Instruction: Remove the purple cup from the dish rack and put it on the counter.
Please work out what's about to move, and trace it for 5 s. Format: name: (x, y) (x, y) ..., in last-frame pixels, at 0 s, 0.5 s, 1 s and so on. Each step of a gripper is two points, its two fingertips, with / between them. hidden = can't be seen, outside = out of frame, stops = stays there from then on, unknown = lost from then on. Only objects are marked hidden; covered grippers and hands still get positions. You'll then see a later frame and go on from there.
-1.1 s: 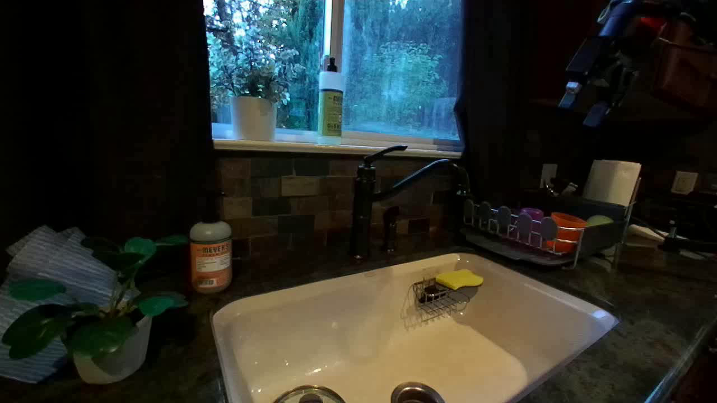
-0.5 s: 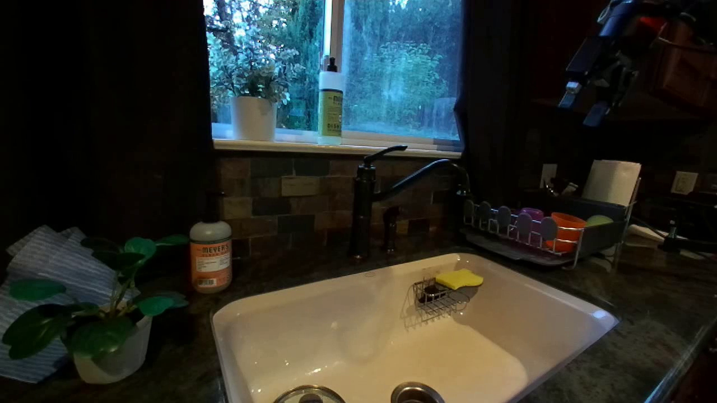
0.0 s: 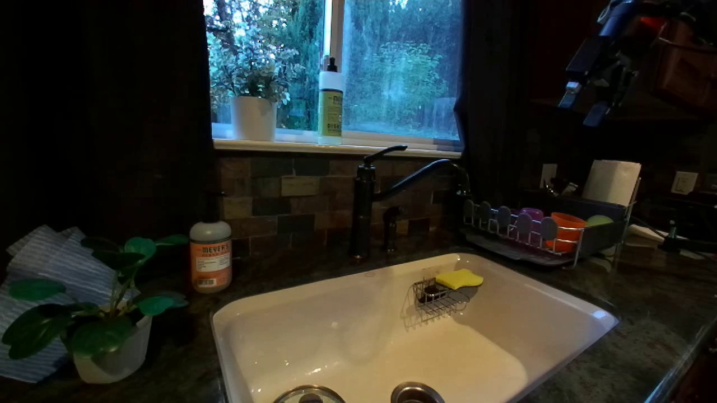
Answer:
purple cup: (529, 224) (529, 224) (529, 224) (529, 224) (529, 224) (529, 224) (529, 224) (529, 224) (529, 224) (530, 221) (538, 209)
black robot gripper: (565, 106)/(590, 124) (584, 113)/(604, 132) (604, 131)/(622, 149) (602, 160)/(620, 172) (592, 190)/(610, 193) (577, 192)/(597, 196) (552, 195)/(573, 199) (526, 199)/(549, 204) (522, 209)/(544, 213) (524, 210)/(544, 215) (532, 198)/(551, 202)

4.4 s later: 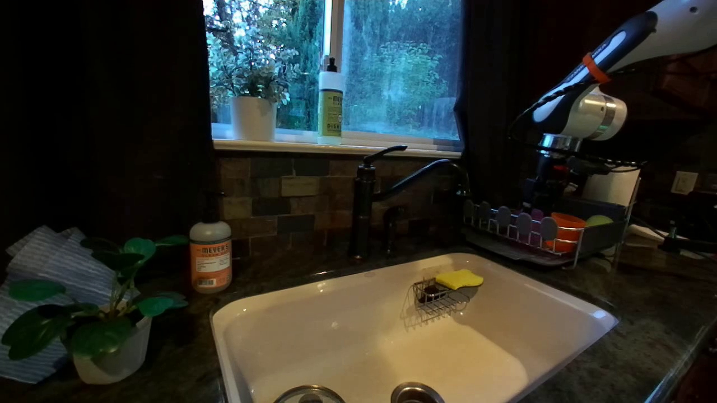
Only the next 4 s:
purple cup: (529, 224) (537, 212) (545, 200) (560, 183) (608, 201) (644, 227) (654, 245) (661, 262) (669, 280)
black robot gripper: (522, 213)/(542, 217) (530, 201)/(549, 205) (538, 188)/(556, 192) (554, 172)/(572, 175) (599, 187)/(621, 191) (632, 211)/(655, 217) (634, 221)/(667, 229) (634, 230)/(678, 241) (634, 238)/(688, 253)

